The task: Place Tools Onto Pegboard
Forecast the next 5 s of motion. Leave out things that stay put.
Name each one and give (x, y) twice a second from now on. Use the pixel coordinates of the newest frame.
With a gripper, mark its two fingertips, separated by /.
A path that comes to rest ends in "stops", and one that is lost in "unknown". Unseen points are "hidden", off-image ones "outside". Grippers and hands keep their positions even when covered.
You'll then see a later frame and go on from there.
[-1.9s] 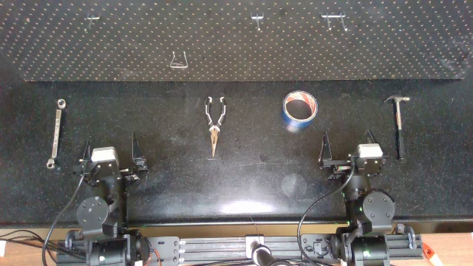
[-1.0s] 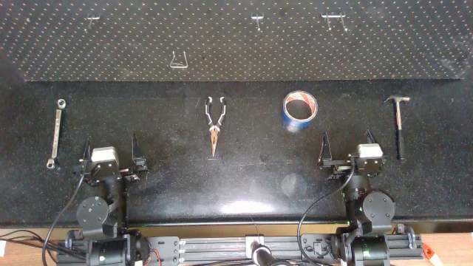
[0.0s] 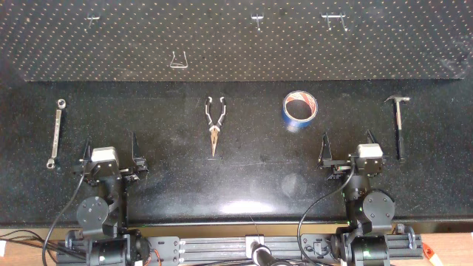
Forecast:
silver ring wrench: (56, 133) (56, 133) (56, 133) (56, 133) (56, 133) (56, 133) (56, 133) (56, 133) (55, 134) (48, 124) (22, 80)
left gripper: (89, 138)/(134, 132) (69, 116)/(119, 110) (35, 156)/(77, 150) (38, 149)/(69, 144) (40, 145)/(65, 140) (45, 146)/(68, 142) (48, 146)/(69, 143) (51, 143)/(63, 142) (52, 143)/(58, 142) (46, 134)/(53, 134) (23, 98)/(31, 96)

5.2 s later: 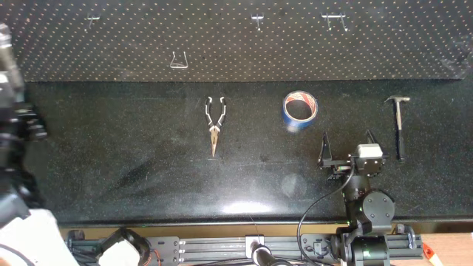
silver ring wrench: (11, 63) (43, 62) (75, 60) (88, 60) (88, 60) (89, 59) (91, 57) (90, 51) (106, 45) stops
left gripper: (14, 83)/(22, 81) (44, 81)/(52, 79) (74, 78)/(82, 78) (86, 77)/(94, 76) (86, 76)/(94, 76) (88, 74)/(96, 74) (90, 72)/(98, 71) (89, 66)/(97, 65) (73, 69)/(116, 69) (69, 103)/(118, 104) (75, 117)/(125, 120)

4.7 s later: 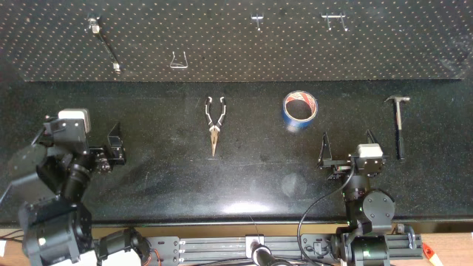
left gripper: (69, 120)/(120, 122) (78, 116)/(129, 119) (149, 137)/(192, 134) (195, 142)/(230, 134) (200, 124)/(232, 118) (202, 117)/(235, 117) (202, 120)/(233, 120) (203, 117)/(235, 118) (204, 116)/(236, 117) (205, 115)/(235, 116) (206, 115)/(232, 116)

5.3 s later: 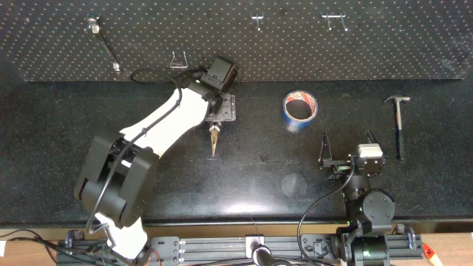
needle-nose pliers: (215, 123) (216, 121) (207, 117) hidden hidden (136, 38) (159, 35) (170, 39) (174, 47) (177, 55) (177, 56)
left gripper: (206, 115)/(230, 115) (208, 112)/(225, 113) (197, 107)/(216, 106) (150, 39)/(172, 36) (131, 22)/(154, 17) (128, 22)/(151, 16) (152, 21)/(173, 17) (144, 43)/(170, 40) (116, 81)/(151, 76) (87, 118)/(133, 112) (98, 138)/(140, 130)

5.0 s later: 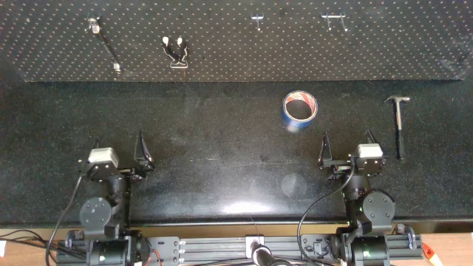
blue tape roll: (299, 109) (299, 109) (299, 109) (299, 109) (299, 109) (300, 112) (303, 121) hidden (269, 37) (264, 35) (260, 33)
left gripper: (98, 138)/(140, 130) (108, 136)/(151, 133) stops
right gripper: (325, 132)/(368, 129) (325, 132)/(368, 129) (326, 131)/(370, 128) (306, 92)/(350, 90) (277, 112)/(314, 110) (274, 117)/(304, 115) (286, 116)/(292, 115) (282, 99)/(288, 97) (251, 49)/(256, 46) (292, 67)/(313, 64) (334, 86)/(370, 83)

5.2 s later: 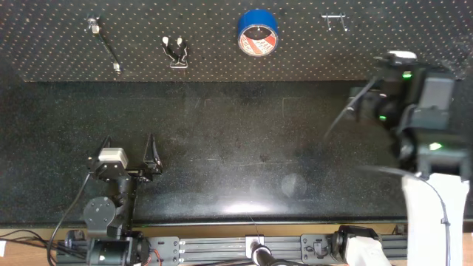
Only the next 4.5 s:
right gripper: (350, 93)/(393, 90) (385, 127)/(414, 140) (387, 138)/(415, 138) (384, 147)/(410, 147) (383, 148)/(406, 147) (385, 143)/(406, 142) (388, 141)/(406, 140) (391, 141)/(404, 140) stops

